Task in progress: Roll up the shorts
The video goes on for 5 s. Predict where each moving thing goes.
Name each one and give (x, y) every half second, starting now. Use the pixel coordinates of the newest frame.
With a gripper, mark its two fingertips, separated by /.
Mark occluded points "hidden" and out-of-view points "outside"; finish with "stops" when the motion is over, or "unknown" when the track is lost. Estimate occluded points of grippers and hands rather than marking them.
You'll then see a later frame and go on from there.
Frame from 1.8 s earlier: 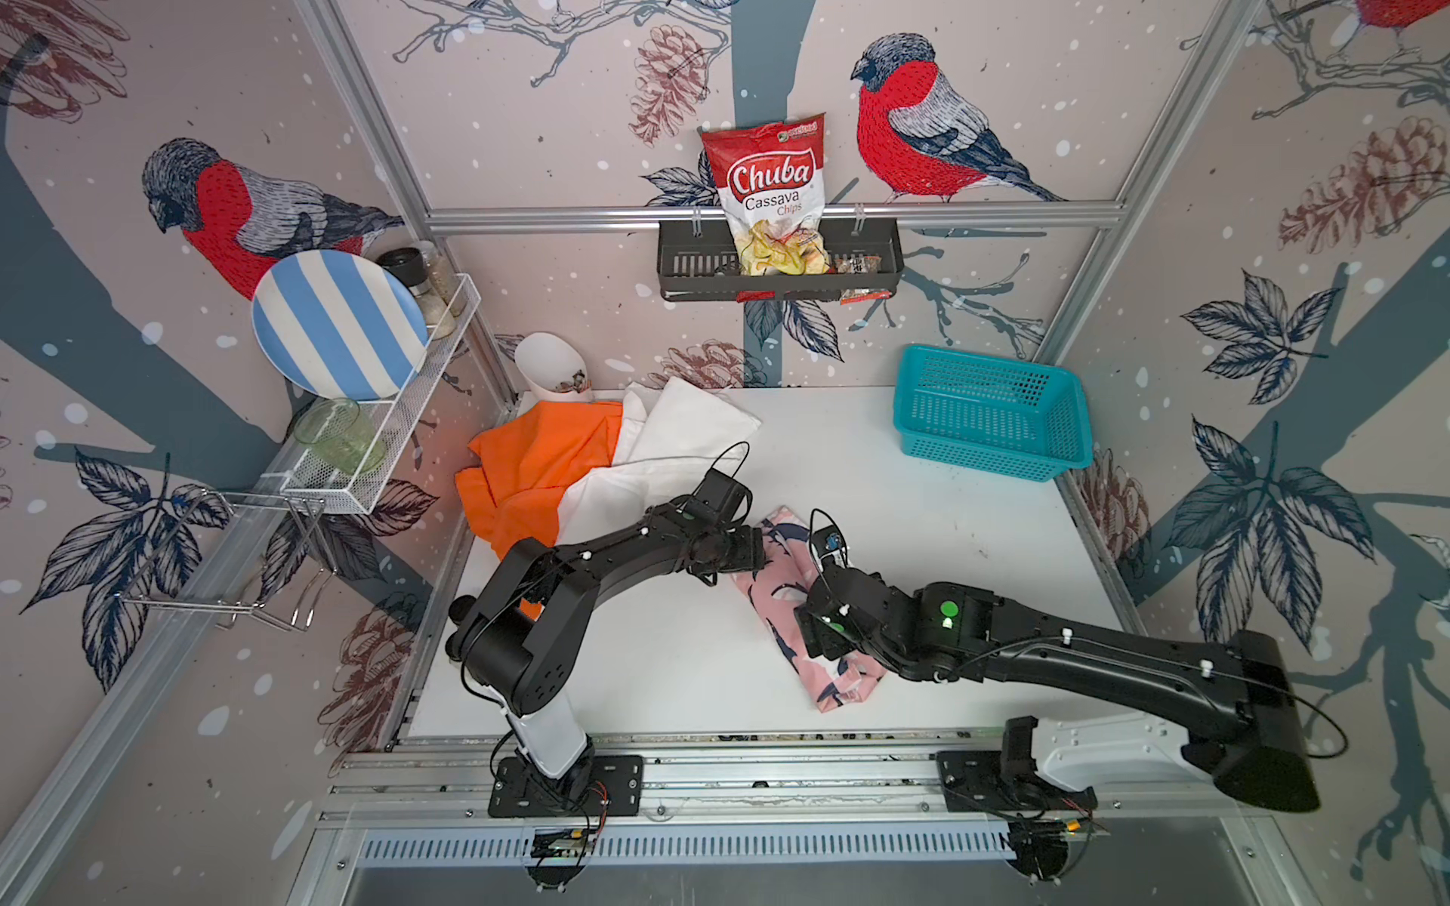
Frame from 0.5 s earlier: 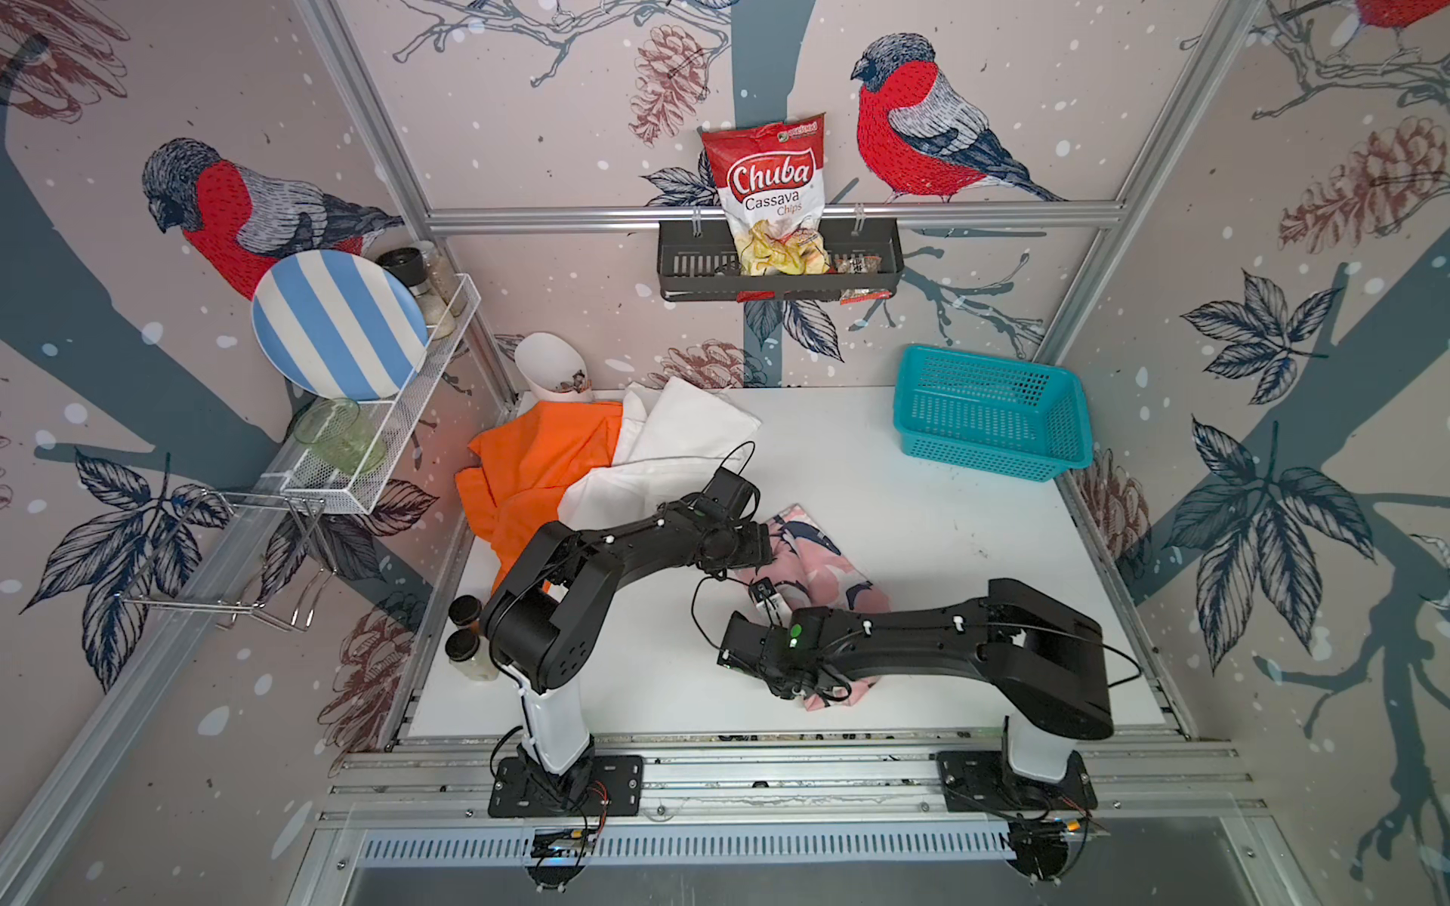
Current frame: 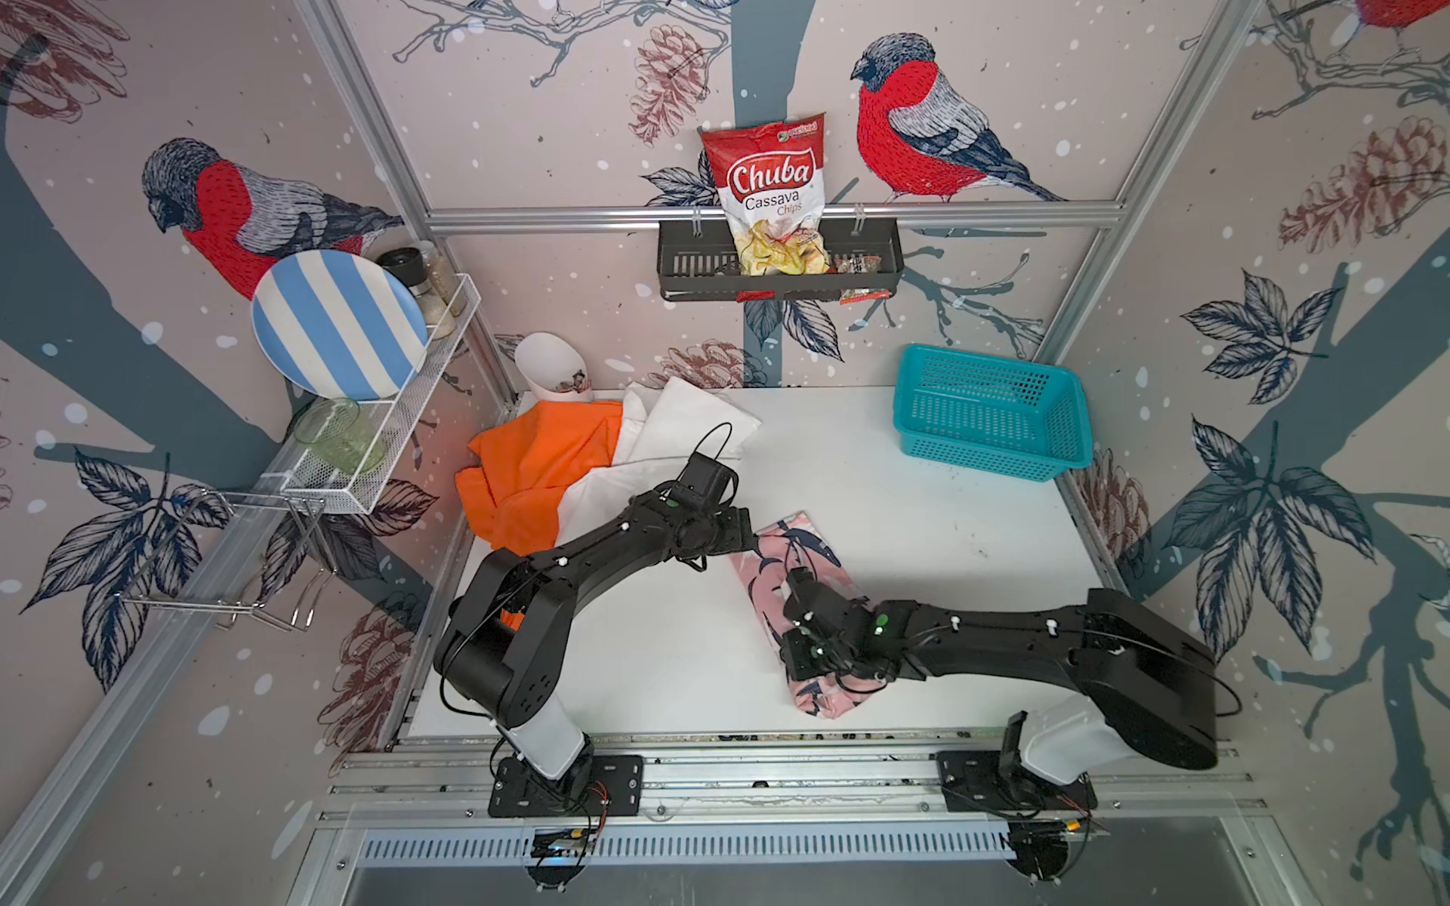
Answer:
robot's left gripper: (711, 542)/(750, 535) (739, 559)/(776, 554) (731, 558)/(767, 553) (730, 549)/(763, 543) (697, 549)/(734, 541) (688, 552)/(727, 543) (716, 551)/(747, 545) (726, 542)/(733, 541) (729, 538)/(731, 537) (729, 536)/(730, 536) (714, 544)/(716, 544)
robot's right gripper: (781, 657)/(791, 654) (804, 637)/(830, 643) (790, 643)/(840, 623) (819, 649)/(848, 627) (790, 651)/(799, 647) (794, 644)/(799, 646) (800, 635)/(806, 640) (785, 599)/(819, 596) (796, 593)/(835, 582) (827, 591)/(857, 584) (844, 592)/(847, 592)

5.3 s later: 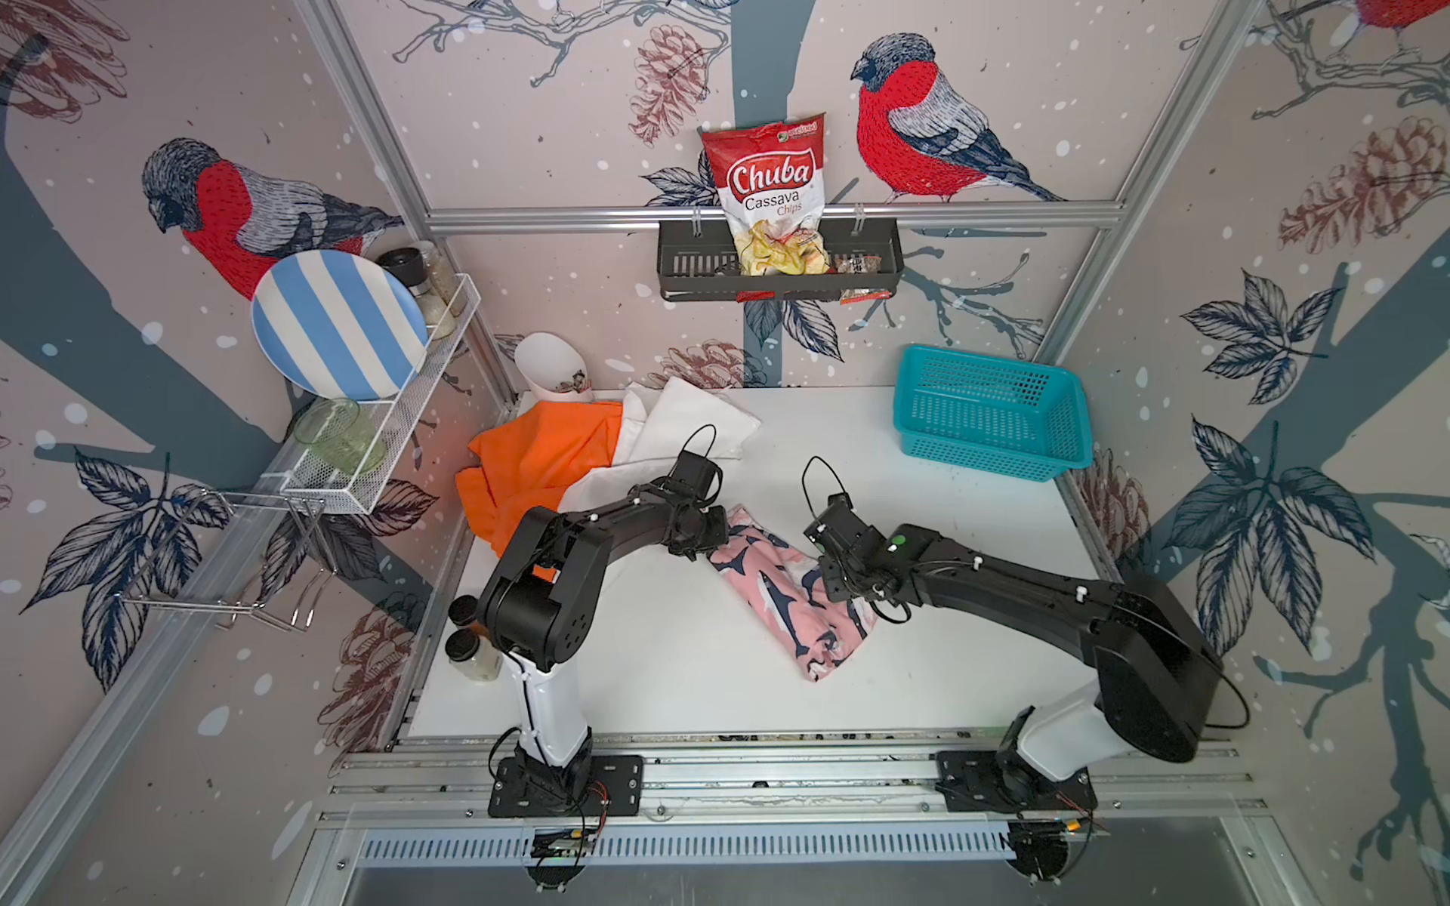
pink patterned shorts: (791, 591) (791, 591) (784, 592) (776, 593) (783, 590) (787, 585) (780, 583) (766, 585) stops
robot's left gripper: (714, 541)/(715, 540) (715, 540)/(716, 539) (716, 537)/(717, 537) (680, 520)/(714, 514) (700, 517)/(736, 513) (725, 530)/(730, 529) (722, 527)/(723, 527) (700, 526)/(703, 525) (662, 493)/(693, 489) (609, 517)/(643, 508) (594, 534)/(629, 525)
robot's right gripper: (829, 575)/(861, 568) (755, 638)/(807, 605) (791, 635)/(803, 626) (784, 626)/(788, 625) (812, 617)/(815, 619) (823, 599)/(846, 606) (812, 584)/(836, 581) (803, 613)/(814, 612) (791, 584)/(829, 576) (732, 577)/(781, 550) (726, 575)/(770, 541)

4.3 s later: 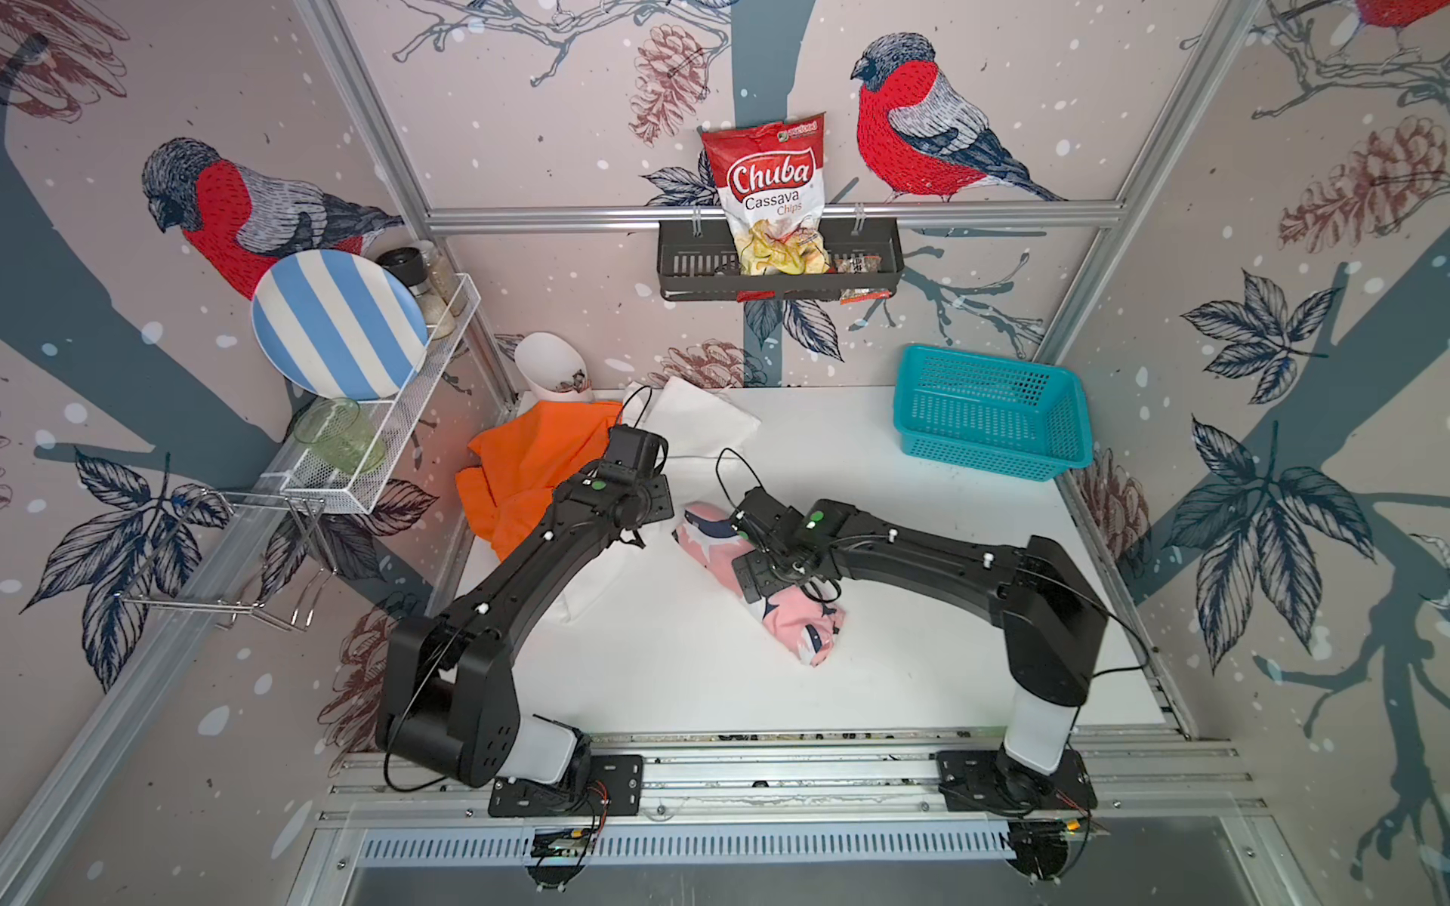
pink patterned shorts: (761, 582) (763, 583) (765, 584) (772, 582) (796, 537) (822, 488) (914, 420) (917, 451) (912, 453) (905, 450) (913, 433)
robot's left gripper: (627, 505)/(660, 498) (594, 529)/(629, 519) (596, 541)/(630, 533) stops
robot's right gripper: (747, 580)/(800, 557) (721, 589)/(765, 557) (720, 578)/(764, 541) (741, 592)/(785, 562) (754, 576)/(781, 566) (796, 496)/(813, 507) (975, 385)/(975, 412) (1005, 339)/(1009, 377) (931, 411)/(968, 451) (906, 431)/(950, 457) (929, 446)/(935, 449)

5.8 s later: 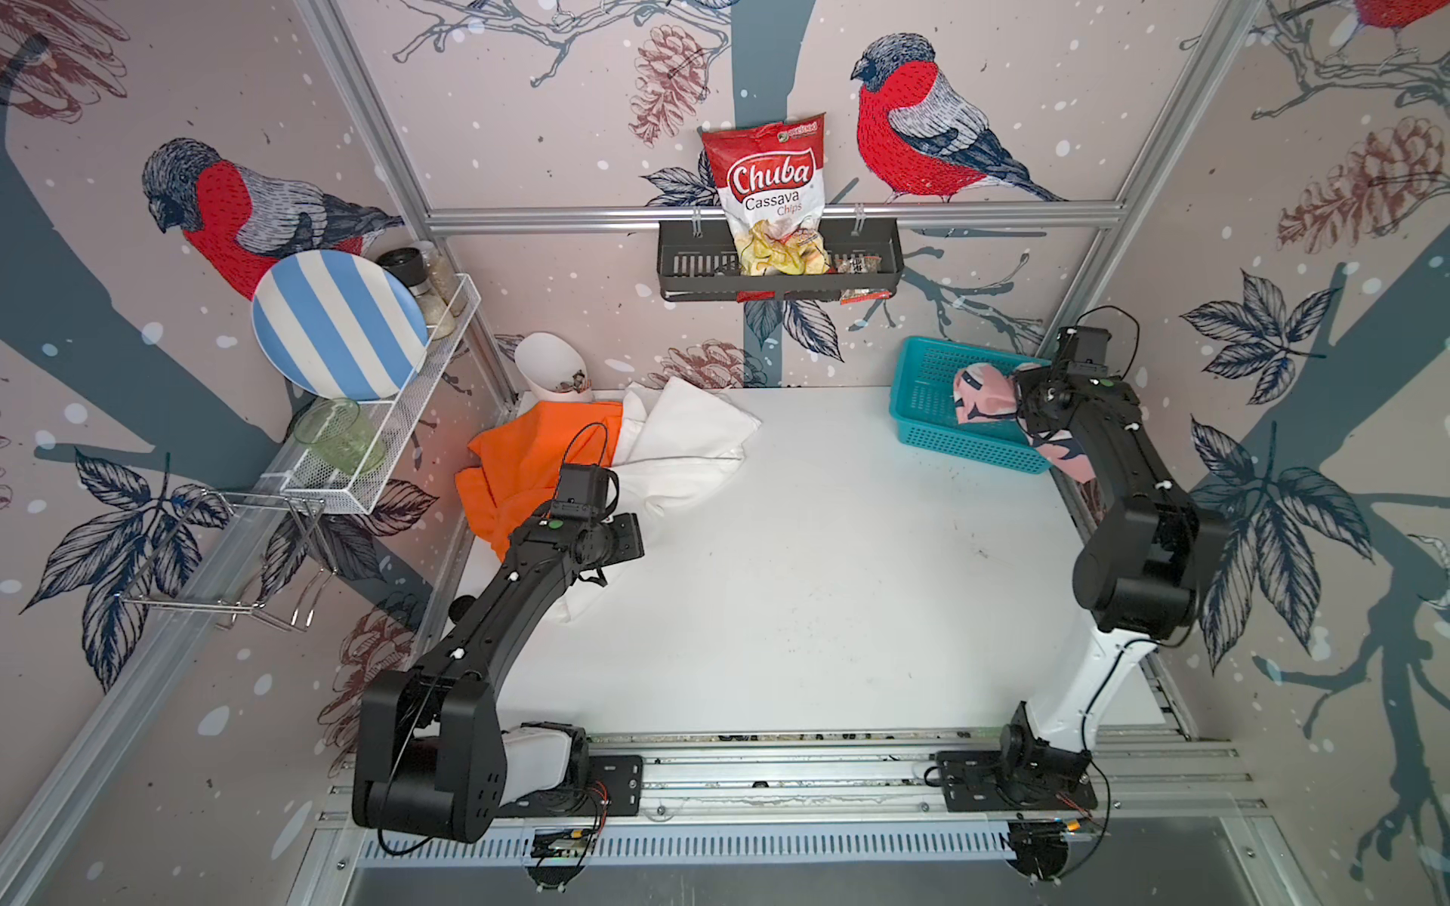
pink patterned shorts: (1019, 408) (992, 394) (972, 386) (970, 393) stops
white drawstring shorts: (648, 471) (648, 471) (648, 471) (648, 471) (648, 471) (651, 471) (675, 480) (715, 511) (745, 528) (808, 538) (844, 544)
robot's left gripper: (605, 545)/(638, 537) (604, 549)/(637, 541) (604, 553)/(637, 545) (605, 552)/(637, 545) (605, 548)/(638, 540) (576, 525)/(618, 514) (700, 511)/(700, 511) (697, 527)/(733, 523) (647, 523)/(684, 514) (674, 467)/(707, 460) (716, 464)/(745, 458)
robot's right gripper: (1020, 395)/(1021, 400) (974, 372)/(975, 374) (934, 381)/(935, 396) (967, 331)/(976, 375) (959, 333)/(985, 374) (871, 445)/(912, 472) (901, 477)/(937, 496) (843, 526)/(885, 532) (808, 585)/(844, 580) (944, 574)/(946, 575) (961, 565)/(962, 566)

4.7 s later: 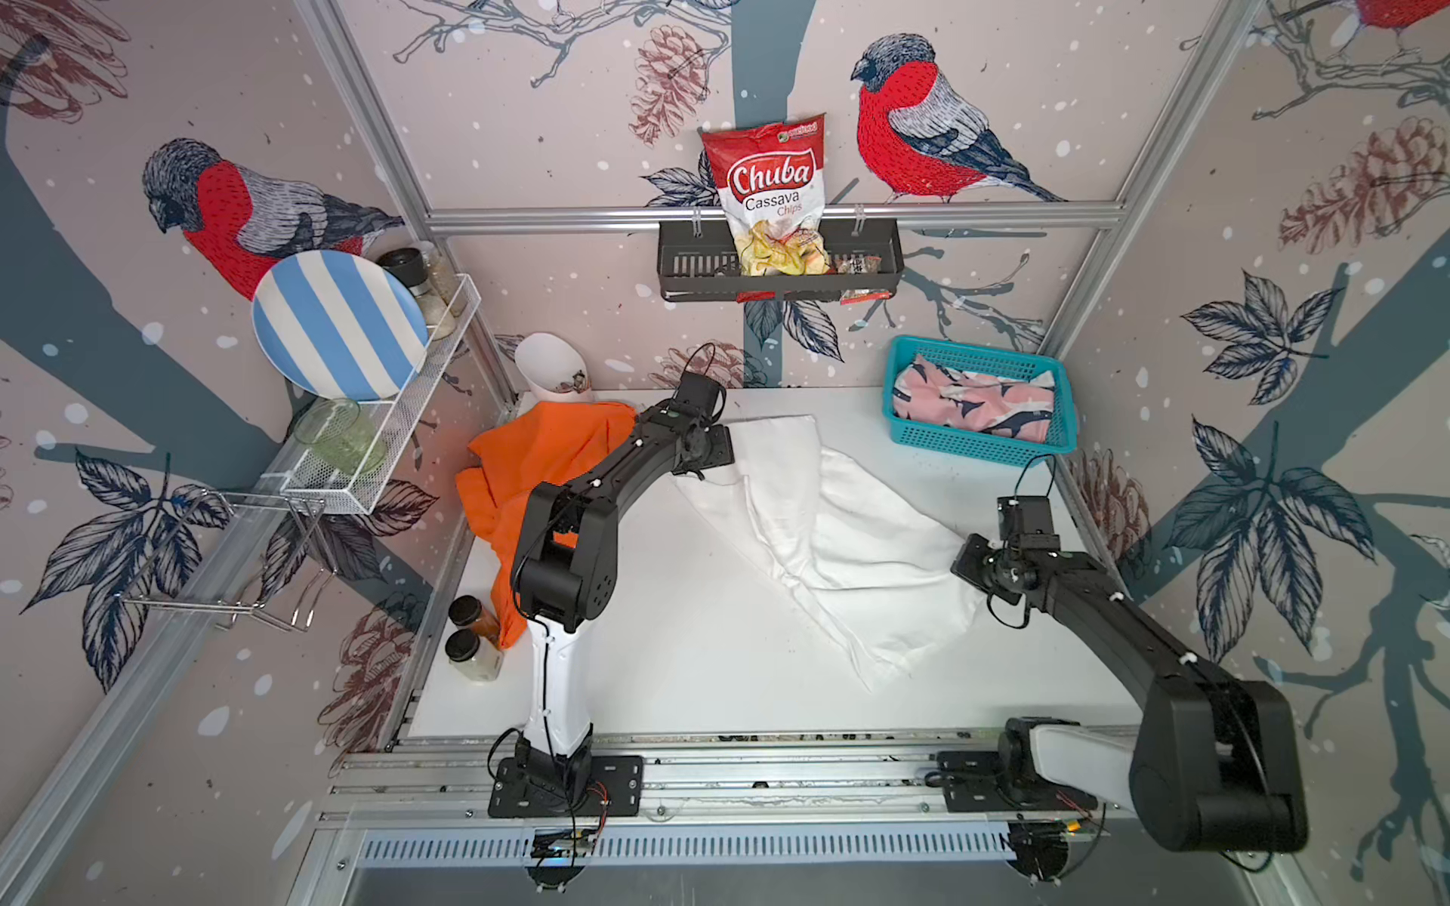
white drawstring shorts: (843, 544) (845, 544) (845, 536) (786, 417) (885, 469) (861, 519) (884, 485) (893, 501) (911, 508) stops
robot's left gripper: (693, 458)/(726, 451) (722, 491)/(744, 487) (737, 467)/(737, 467) (665, 320)/(665, 320) (894, 475)/(908, 480) (773, 472)/(803, 473) (698, 458)/(725, 453) (732, 475)/(760, 472) (749, 517)/(777, 516) (774, 541)/(801, 539) (780, 527)/(805, 525)
robot's right gripper: (963, 566)/(964, 567) (961, 563)/(962, 564) (944, 545)/(945, 546) (882, 337)/(883, 338) (1003, 359)/(1011, 364) (891, 456)/(929, 464) (794, 638)/(840, 631) (953, 609)/(955, 611) (1002, 599)/(1002, 601) stops

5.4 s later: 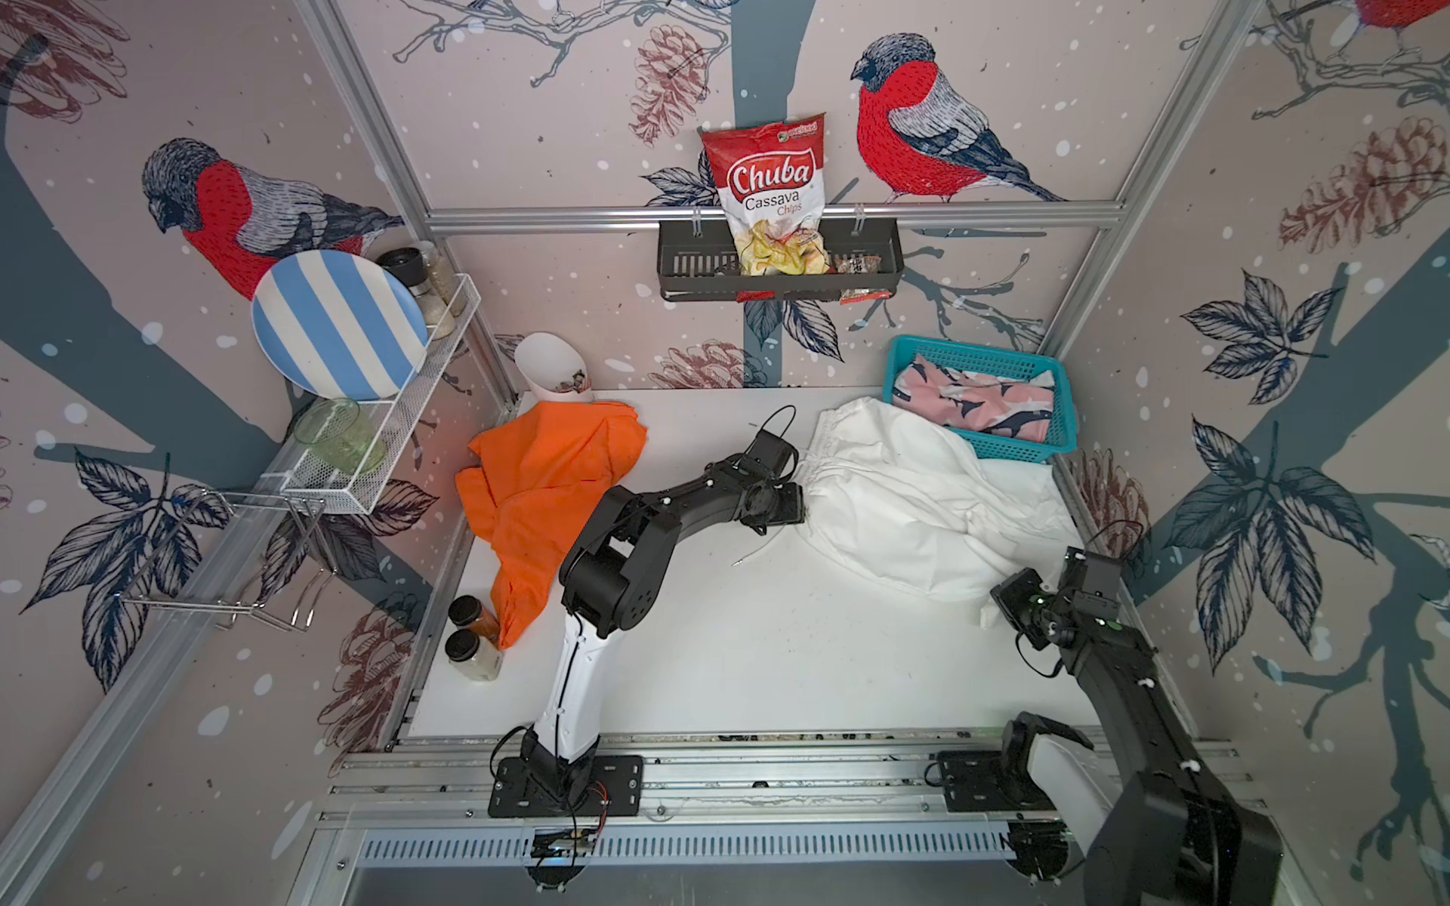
white drawstring shorts: (922, 503) (922, 503) (916, 496) (884, 464) (850, 432) (825, 397) (853, 355) (844, 474) (822, 569) (803, 566) (788, 566)
robot's left gripper: (775, 516)/(803, 513) (766, 510)/(794, 505) (784, 501)/(797, 498) (759, 455)/(760, 455) (662, 353)/(663, 353) (654, 281)/(656, 280) (655, 279)/(655, 278) (650, 518)/(651, 518) (655, 576)/(656, 575) (642, 602)/(643, 601) (605, 566)/(631, 546)
robot's right gripper: (998, 592)/(998, 593) (997, 588)/(998, 589) (997, 588)/(997, 590) (992, 519)/(992, 520) (1109, 378)/(1110, 379) (1033, 306)/(1034, 307) (1093, 258)/(1093, 258) (1018, 506)/(1019, 507) (958, 518)/(958, 518) (861, 457)/(864, 459) (859, 424)/(893, 437)

